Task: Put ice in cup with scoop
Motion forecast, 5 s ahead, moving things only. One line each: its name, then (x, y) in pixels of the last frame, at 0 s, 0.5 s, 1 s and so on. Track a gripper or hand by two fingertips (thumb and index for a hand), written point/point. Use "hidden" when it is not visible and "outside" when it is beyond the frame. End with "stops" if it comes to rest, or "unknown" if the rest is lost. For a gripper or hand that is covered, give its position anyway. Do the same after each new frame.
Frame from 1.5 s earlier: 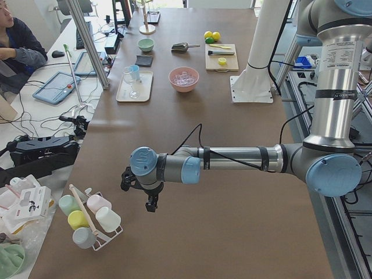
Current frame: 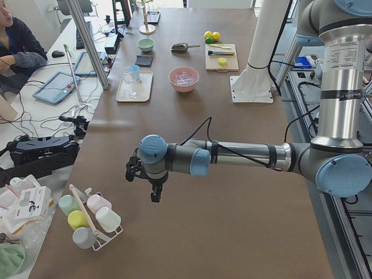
metal scoop: (183, 47) (183, 47) (183, 47) (183, 47) (183, 47) (183, 47) (182, 47) (182, 46) (182, 46) (179, 43) (175, 38)
person's left hand: (2, 63)/(1, 69) (5, 71)/(5, 77) (8, 79)/(9, 86) (10, 84)/(12, 91) (10, 84)/(12, 91) (10, 84)/(12, 91) (10, 84)/(12, 91) (10, 84)/(12, 91) (10, 84)/(12, 91) (8, 74)/(8, 81) (4, 61)/(3, 67)
robot's left gripper: (158, 197)/(162, 177) (156, 175)/(163, 157) (160, 145)/(172, 133) (167, 119)/(180, 111) (173, 105)/(187, 100) (175, 96)/(188, 93) stops
robot's right gripper: (187, 3)/outside (182, 16)/(182, 11) (185, 31)/(187, 26) (190, 43)/(193, 38) (195, 50)/(197, 44) (198, 51)/(200, 46) (198, 48)/(200, 42) (197, 47)/(198, 44) (196, 47)/(197, 46) (194, 44)/(194, 42) (191, 36)/(190, 35)

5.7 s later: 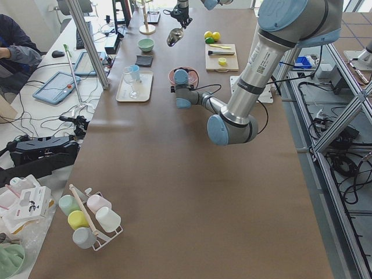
metal scoop: (176, 36) (181, 38) (183, 42) (183, 48) (183, 53) (182, 56) (181, 58) (180, 61) (179, 62) stops
robot's right gripper: (186, 27)/(184, 26) (188, 24)/(185, 24) (189, 26)/(186, 26) (187, 32)/(185, 32) (187, 35)/(184, 35) (186, 37)/(183, 38) (185, 40)/(182, 40) (185, 43)/(182, 43) (184, 46)/(181, 46) (184, 48)/(181, 48) (184, 50)/(181, 50)

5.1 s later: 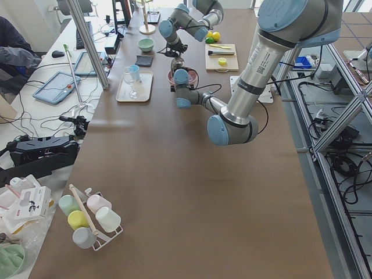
metal scoop: (177, 65) (179, 62) (181, 62) (182, 63) (182, 62) (181, 62) (181, 61) (182, 61) (183, 61) stops
robot's right gripper: (184, 51)/(182, 50) (186, 49)/(183, 49) (187, 49)/(184, 49) (188, 50)/(185, 50) (188, 51)/(186, 51) (188, 49)/(185, 49) (188, 45)/(185, 45) (187, 41)/(185, 41) (189, 37)/(186, 37) (190, 40)/(188, 40) (188, 46)/(186, 46)

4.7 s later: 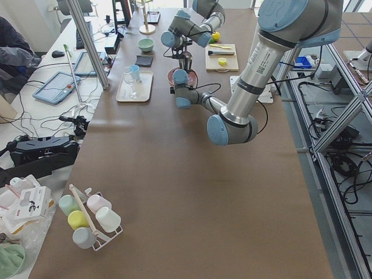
metal scoop: (185, 61) (183, 65) (180, 67) (178, 69) (176, 71) (176, 69) (177, 67) (177, 66) (176, 65) (172, 60) (164, 49)
pink bowl of ice: (182, 79) (182, 79) (180, 79) (178, 79) (176, 80) stops
robot's left gripper: (175, 93)/(187, 93) (175, 93)/(188, 93) (175, 93)/(188, 93) (175, 94)/(188, 93) (175, 94)/(188, 93) (175, 94)/(188, 93) (173, 96)/(186, 95) (169, 97)/(182, 98) (168, 97)/(181, 99) (165, 98)/(178, 99) (162, 97)/(175, 98)
robot's right gripper: (190, 42)/(187, 42) (188, 47)/(185, 47) (187, 54)/(184, 54) (187, 56)/(185, 55) (187, 58)/(184, 58) (186, 60)/(184, 59) (188, 58)/(185, 57) (187, 57)/(185, 56) (186, 58)/(184, 57) (186, 56)/(184, 55) (178, 48)/(176, 47)

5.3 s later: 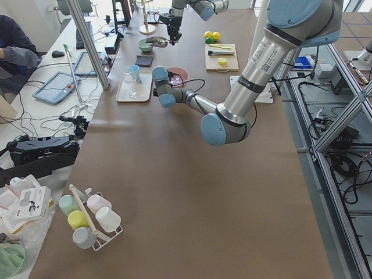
metal scoop: (159, 42) (154, 45) (150, 48) (146, 49) (146, 49) (145, 48) (145, 48) (144, 49) (143, 47) (144, 39) (152, 27)
robot's left gripper: (160, 98)/(173, 99) (146, 107)/(160, 106) (130, 131)/(146, 124) (128, 160)/(142, 145) (133, 181)/(144, 164) (139, 192)/(146, 173) (143, 198)/(148, 178) (150, 201)/(153, 180) (153, 200)/(154, 179) (152, 199)/(154, 178) (152, 197)/(153, 176)
robot's right gripper: (174, 44)/(172, 43) (175, 41)/(174, 39) (169, 42)/(168, 40) (164, 43)/(163, 41) (164, 39)/(163, 37) (162, 37)/(161, 36) (160, 37)/(159, 35) (159, 36)/(158, 35) (159, 36)/(157, 34) (159, 27)/(158, 26) (169, 19)/(168, 18)

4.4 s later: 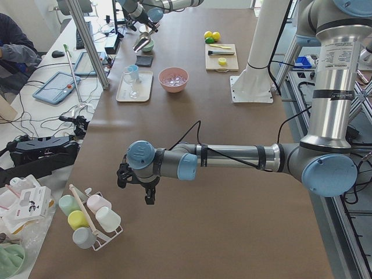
metal scoop: (142, 42) (151, 29) (160, 28) (170, 33) (178, 38) (180, 43) (183, 47) stops
robot's left gripper: (152, 199)/(154, 178) (152, 198)/(153, 177) (154, 195)/(156, 174) (157, 192)/(159, 171) (157, 183)/(160, 164) (159, 185)/(162, 166) (159, 186)/(162, 166) (162, 183)/(164, 164) (163, 188)/(164, 168) (164, 194)/(165, 173) (164, 194)/(165, 174)
robot's right gripper: (158, 30)/(157, 28) (166, 20)/(165, 18) (181, 19)/(181, 17) (189, 25)/(189, 24) (195, 39)/(195, 37) (197, 44)/(197, 42) (197, 46)/(197, 44) (197, 48)/(197, 46) (190, 44)/(191, 38) (175, 21)/(177, 14) outside

